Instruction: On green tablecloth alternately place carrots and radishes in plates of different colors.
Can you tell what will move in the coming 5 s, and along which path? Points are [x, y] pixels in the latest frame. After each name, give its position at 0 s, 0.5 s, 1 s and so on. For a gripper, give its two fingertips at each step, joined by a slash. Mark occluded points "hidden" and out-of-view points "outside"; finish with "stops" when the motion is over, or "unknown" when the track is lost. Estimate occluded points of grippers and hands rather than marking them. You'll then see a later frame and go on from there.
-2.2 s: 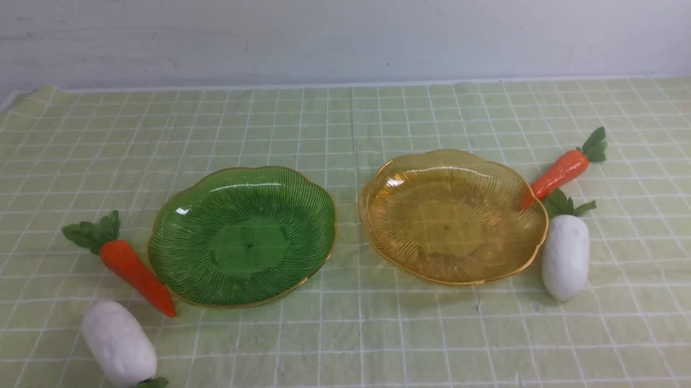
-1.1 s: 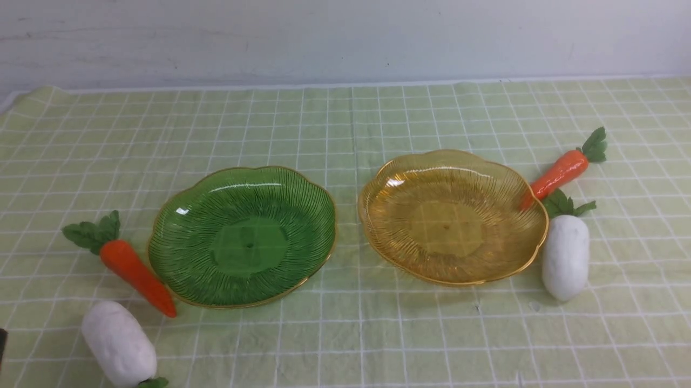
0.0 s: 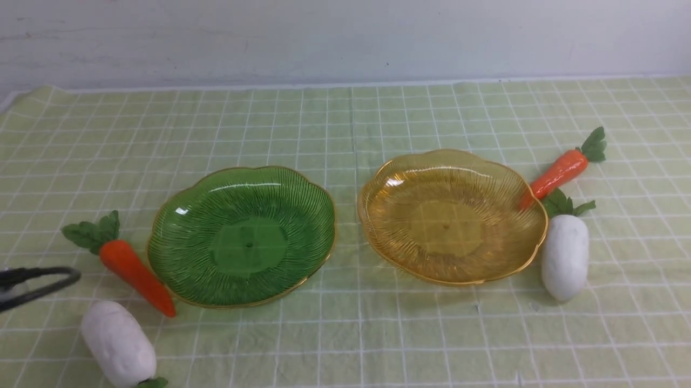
white radish: [121, 345] [121, 346] [121, 347] [173, 255] [219, 185] [243, 202] [266, 219] [266, 219] [260, 217] [250, 215] [248, 217]
white radish: [566, 252] [566, 252] [566, 252] [566, 252] [567, 252] [572, 252] [577, 252] [435, 204] [302, 203] [284, 231] [283, 233]
amber translucent plate: [453, 217] [453, 217] [453, 217] [453, 217] [452, 220] [446, 234] [439, 249] stops
robot's left gripper: outside [76, 336]/[115, 322] [94, 364]/[154, 340] [79, 318]/[127, 308] [222, 197]/[255, 200] [226, 189]/[270, 194] [122, 129]/[122, 129] [33, 223]/[33, 223] [56, 246]/[75, 237] [58, 264]/[108, 236] [97, 277]/[123, 258]
robot's right gripper: outside outside [690, 228]/[690, 228] outside [601, 217]/[620, 220] [541, 249]/[595, 256] [560, 251]/[599, 255] [392, 169]/[427, 173] [287, 203]/[320, 213] [311, 168]/[350, 171] [453, 69]/[498, 62]

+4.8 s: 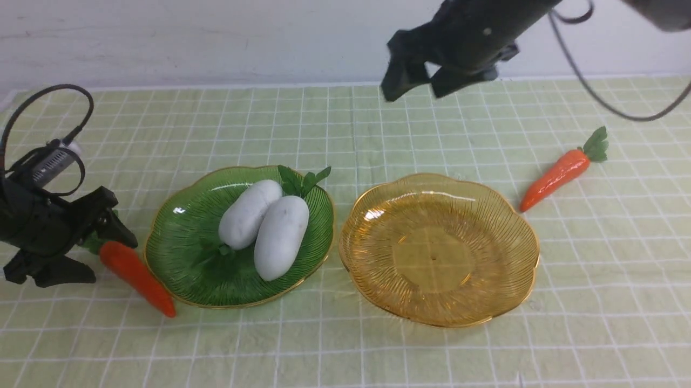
orange carrot: [125, 266] [135, 242] [306, 150] [401, 220] [402, 232] [403, 244] stops
orange carrot: [565, 170] [565, 170] [565, 170] [560, 170] [538, 166] [515, 163] [484, 200] [454, 237] [444, 249] stops
robot's left gripper: [94, 272]/[131, 243] [75, 235]/[101, 222] [324, 122]/[350, 120] [390, 204]/[418, 206] [323, 175]/[345, 177] [192, 106]/[192, 106] [109, 239]/[109, 239] [87, 280]/[87, 280] [97, 254]/[97, 254] [57, 297]/[57, 297] [55, 306]/[55, 306]
robot's right gripper: [385, 97]/[427, 94] [524, 53]/[572, 48] [591, 106]/[637, 116] [541, 173]/[578, 187] [566, 138]/[585, 144] [499, 175]/[520, 177] [461, 215]/[506, 213] [666, 26]/[669, 26] outside outside outside

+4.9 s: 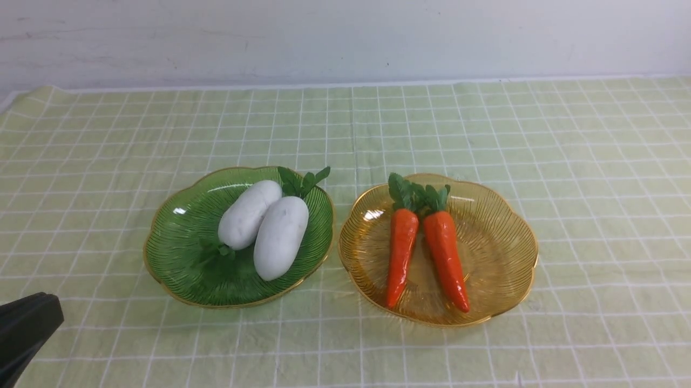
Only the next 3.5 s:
robot's left gripper: [56, 307]/[56, 307] [21, 342]/[21, 342] outside stops

